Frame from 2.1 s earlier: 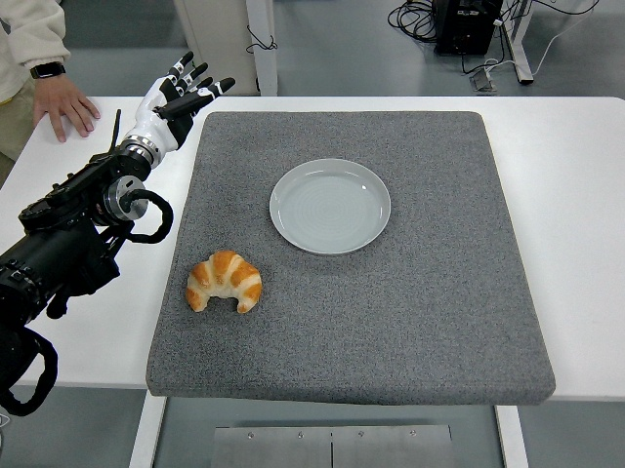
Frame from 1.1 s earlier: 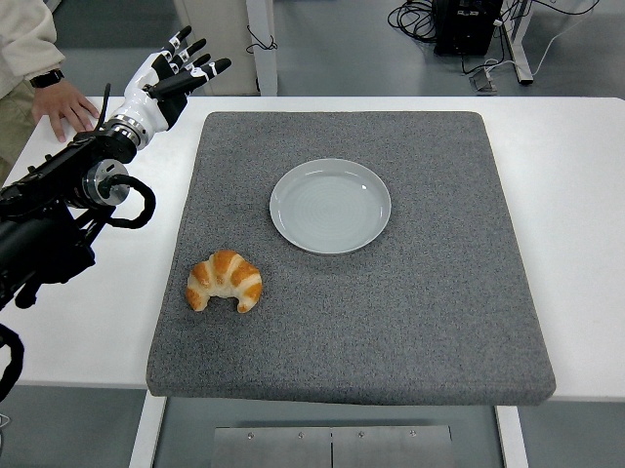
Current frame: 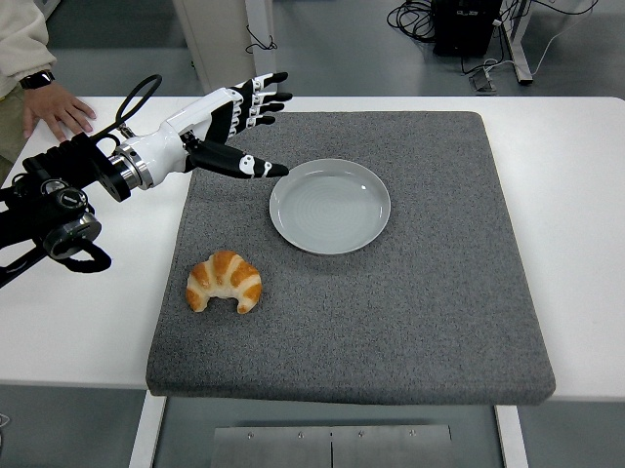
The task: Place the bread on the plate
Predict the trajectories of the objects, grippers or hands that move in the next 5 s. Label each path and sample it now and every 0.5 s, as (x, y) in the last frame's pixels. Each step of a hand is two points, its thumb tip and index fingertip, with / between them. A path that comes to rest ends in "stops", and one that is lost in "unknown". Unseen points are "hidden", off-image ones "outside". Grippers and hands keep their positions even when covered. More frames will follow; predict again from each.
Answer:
croissant: (225, 281) (225, 281) (225, 281) (225, 281) (225, 281) (225, 281) (225, 281) (225, 281) (225, 277) (222, 251) (196, 170)
black and white robot hand: (288, 172)/(287, 75) (257, 215)/(277, 118) (231, 257)/(269, 167) (220, 283)/(267, 200) (216, 297)/(265, 217) (222, 307)/(271, 227) (227, 307)/(273, 227) (227, 307)/(270, 227) (237, 298)/(265, 250) (233, 267)/(258, 235) (207, 186)/(233, 154)

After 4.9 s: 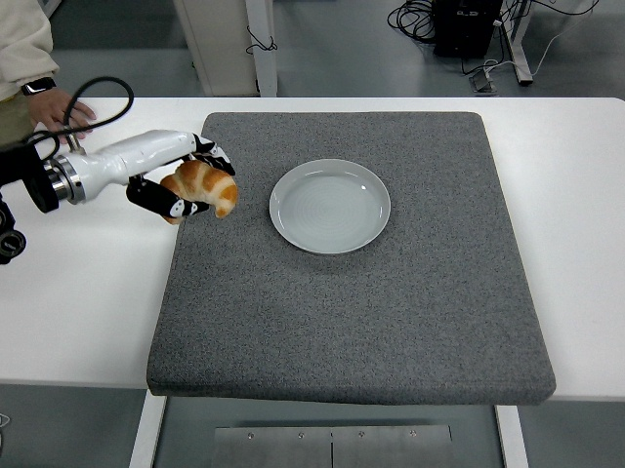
croissant: (198, 190) (188, 94) (197, 68) (271, 87) (338, 119) (345, 151) (354, 191) (333, 202) (329, 207) stops
black and white robot hand: (209, 206)/(234, 175) (200, 115)/(229, 79) (210, 89)/(237, 54) (281, 107)/(310, 74) (346, 138)/(378, 110) (353, 168)/(382, 143) (360, 207)/(387, 184) (341, 216)/(367, 194) (338, 222)/(362, 200) (337, 223)/(362, 198) (319, 189)/(364, 112)
human hand (with watch) on the right: (33, 126)/(63, 142) (30, 131)/(63, 141) (24, 136)/(39, 132) outside (33, 131)/(47, 130) (29, 136)/(44, 130) stops

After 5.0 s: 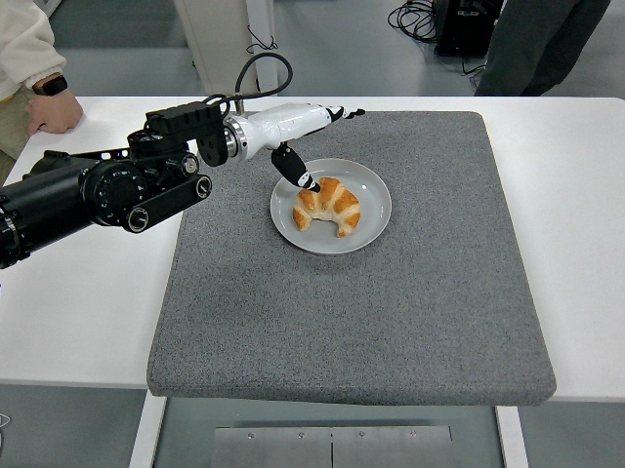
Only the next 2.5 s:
black and white robot hand: (319, 189)/(364, 112) (312, 128)/(325, 35) (310, 61)/(282, 0) (266, 45)/(229, 7) (241, 58)/(203, 33) (250, 61)/(213, 40)
human hand (with watch) on the right: (28, 135)/(43, 129) (28, 135)/(43, 129) (29, 134)/(45, 130) (43, 120)/(58, 119) (117, 70)/(121, 76) (151, 54)/(154, 59)

